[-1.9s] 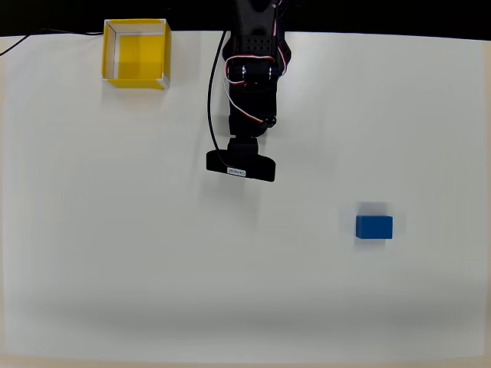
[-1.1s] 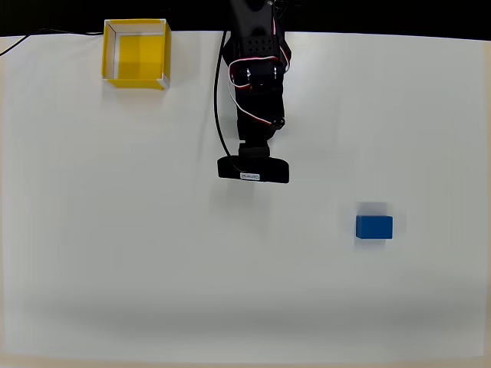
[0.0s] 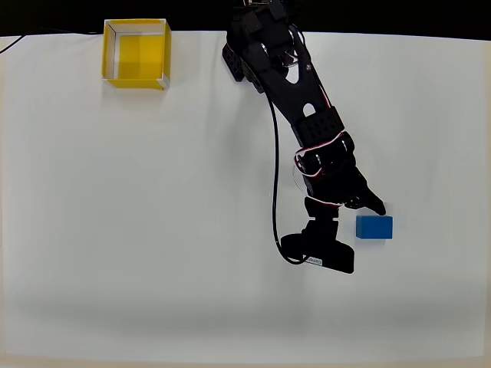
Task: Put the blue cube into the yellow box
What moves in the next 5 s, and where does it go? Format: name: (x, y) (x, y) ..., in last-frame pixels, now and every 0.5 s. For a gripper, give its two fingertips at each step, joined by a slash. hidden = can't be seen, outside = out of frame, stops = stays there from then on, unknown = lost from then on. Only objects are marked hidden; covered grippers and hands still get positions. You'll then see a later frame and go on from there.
blue cube: (374, 227) (374, 227) (374, 227) (374, 227) (376, 227) (376, 231) (378, 232) (370, 232) (344, 248) (262, 267) (162, 243)
gripper: (336, 217)/(379, 218) (347, 222)/(397, 229) (353, 228)/(400, 234) (355, 231)/(400, 235) (358, 230)/(398, 234) (362, 237)/(394, 240) (363, 237)/(395, 239) (358, 237)/(389, 237) (336, 253)/(369, 253) (247, 279)/(283, 287) (137, 241)/(166, 264)

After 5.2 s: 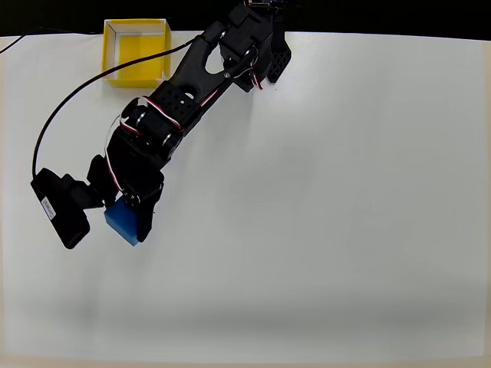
blue cube: (127, 221) (96, 150) (97, 93) (113, 58) (132, 49) (145, 53) (138, 58) stops
gripper: (107, 210)/(132, 238) (76, 131)/(90, 164) (84, 76)/(91, 111) (102, 36)/(101, 69) (128, 33)/(127, 65) (134, 36)/(135, 69) (134, 35)/(135, 63) (119, 90)/(119, 90) (196, 179)/(196, 179) (244, 164)/(244, 164) (248, 145)/(248, 145)

